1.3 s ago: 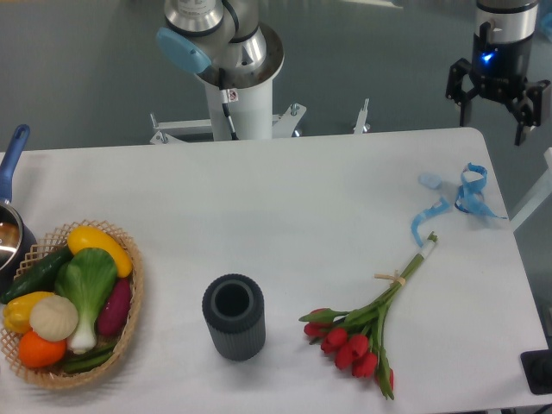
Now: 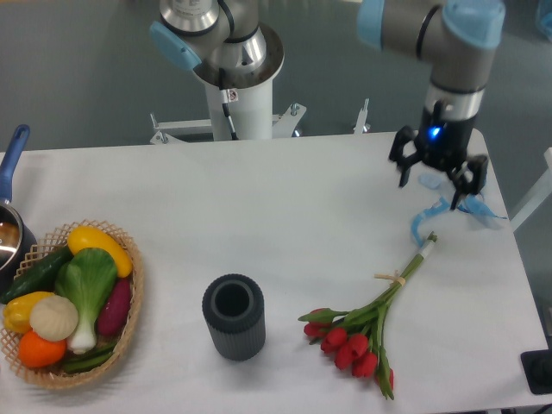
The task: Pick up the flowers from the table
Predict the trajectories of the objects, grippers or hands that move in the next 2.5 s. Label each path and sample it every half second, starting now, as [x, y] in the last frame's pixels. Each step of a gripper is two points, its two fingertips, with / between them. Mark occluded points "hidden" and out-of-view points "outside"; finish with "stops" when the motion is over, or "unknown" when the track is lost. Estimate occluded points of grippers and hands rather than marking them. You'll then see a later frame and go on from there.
bouquet of red tulips: [367, 324] [367, 324] [367, 324] [367, 324] [368, 326] [380, 334]
gripper: [453, 203]/[406, 183] [421, 267]/[376, 245] [421, 296]/[379, 272] [406, 314]/[366, 288] [385, 308]/[377, 303] [389, 309]/[389, 309]

